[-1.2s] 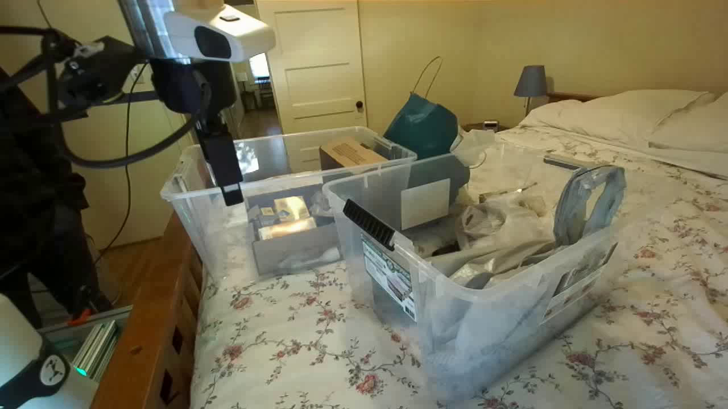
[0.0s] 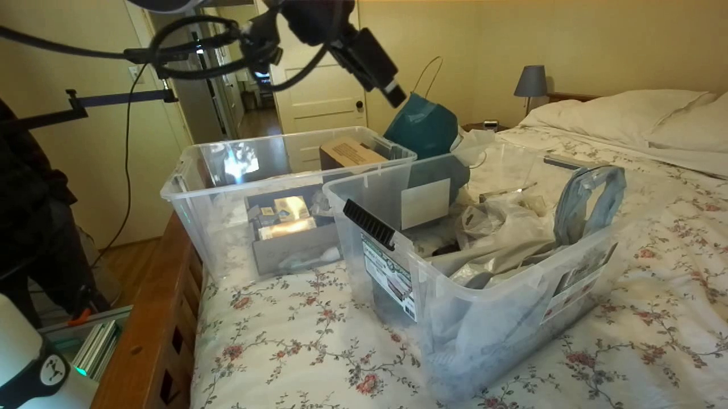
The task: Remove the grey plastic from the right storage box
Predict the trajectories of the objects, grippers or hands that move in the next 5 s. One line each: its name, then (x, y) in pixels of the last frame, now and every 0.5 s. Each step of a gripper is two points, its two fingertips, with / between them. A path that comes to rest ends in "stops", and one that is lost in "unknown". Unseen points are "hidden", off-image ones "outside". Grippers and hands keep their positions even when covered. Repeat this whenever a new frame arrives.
grey plastic shopping bag: (519, 298) (519, 298) (519, 298) (519, 298) (520, 298) (520, 298) (519, 298) (518, 296) (524, 268) (533, 232) (558, 173)
gripper: (401, 103)/(376, 89) (531, 113)/(491, 105) (531, 126)/(494, 115) (573, 164)/(540, 148) (604, 187)/(573, 173) (627, 199)/(593, 185) (612, 225)/(584, 207) (590, 220)/(581, 211) (586, 189)/(586, 189) (609, 99)/(609, 98) outside

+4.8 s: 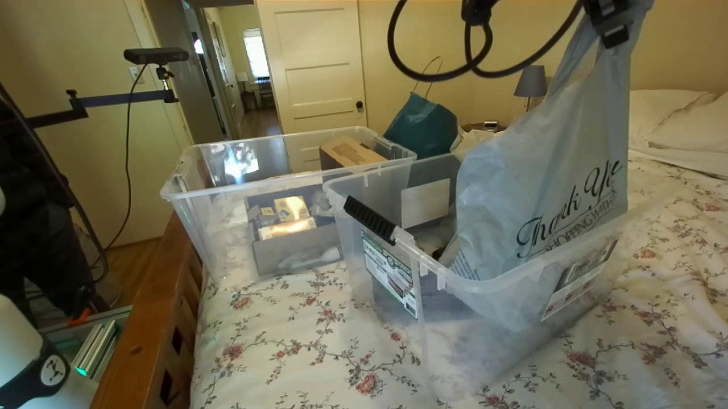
grey plastic shopping bag: (543, 197) (578, 142) (584, 139) (625, 136) (666, 133) (693, 134) (699, 142) (696, 142) hidden (702, 298) (691, 326)
gripper: (619, 42)/(619, 41) outside outside outside outside outside outside outside outside outside outside

